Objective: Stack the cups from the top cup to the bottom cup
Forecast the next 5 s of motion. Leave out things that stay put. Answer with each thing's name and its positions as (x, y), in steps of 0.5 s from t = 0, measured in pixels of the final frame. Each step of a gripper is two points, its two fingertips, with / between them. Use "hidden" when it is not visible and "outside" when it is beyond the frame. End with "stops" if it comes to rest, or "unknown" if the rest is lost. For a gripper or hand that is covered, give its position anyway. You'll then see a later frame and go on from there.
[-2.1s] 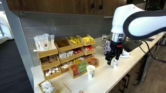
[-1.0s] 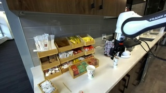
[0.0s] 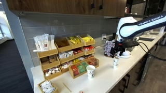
white coffee pod with brown lid: (116, 59) (116, 59) (116, 59) (116, 59) (116, 59) (115, 59) (114, 59) (112, 62) (111, 67) (110, 71) (110, 71)
gripper: (120, 56)/(113, 58) (120, 56)/(113, 57) (120, 57)/(113, 58) (119, 57)/(113, 58) (119, 58)/(114, 59) (118, 59)/(115, 59) (117, 58)/(114, 58) (112, 60)/(109, 61) (111, 66)/(108, 68) (111, 69)/(108, 71) (113, 63)/(108, 65)

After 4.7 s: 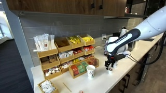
white coffee pod with dark red lid: (115, 63) (115, 63) (115, 63) (115, 63) (115, 62) (115, 62) (114, 63) (113, 64) (112, 66) (111, 67) (111, 68)
gripper: (112, 67)/(107, 70) (115, 59)/(109, 61) (119, 58)/(112, 59) (119, 61)/(112, 61) (119, 62)/(112, 62) (117, 61)/(113, 61) (117, 60)/(113, 60) (115, 62)/(112, 63) (113, 66)/(111, 67) stops

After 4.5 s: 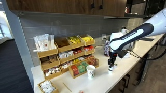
white coffee pod with green lid: (115, 66) (115, 66) (115, 66) (115, 66) (115, 66) (115, 66) (115, 66) (115, 66) (115, 66) (115, 65) (114, 62)
gripper: (112, 65)/(110, 67) (113, 65)/(111, 68) (113, 66)/(111, 68) (112, 66)/(110, 68) (111, 66)/(109, 68) (112, 65)/(109, 68) (113, 61)/(108, 64) (118, 60)/(111, 62) (119, 64)/(112, 65) (118, 65)/(114, 66) (116, 61)/(113, 62)

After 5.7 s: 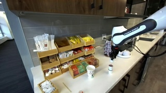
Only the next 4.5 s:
white coffee pod with green lid: (112, 60) (112, 62) (111, 64) stops
gripper: (115, 58)/(112, 60) (114, 60)/(113, 62) (114, 61)/(112, 64) (114, 62)/(112, 64) (114, 62)/(112, 64) (114, 62)/(112, 64) (114, 62)/(112, 64) (114, 61)/(112, 64) (115, 58)/(111, 61) (119, 51)/(115, 53)

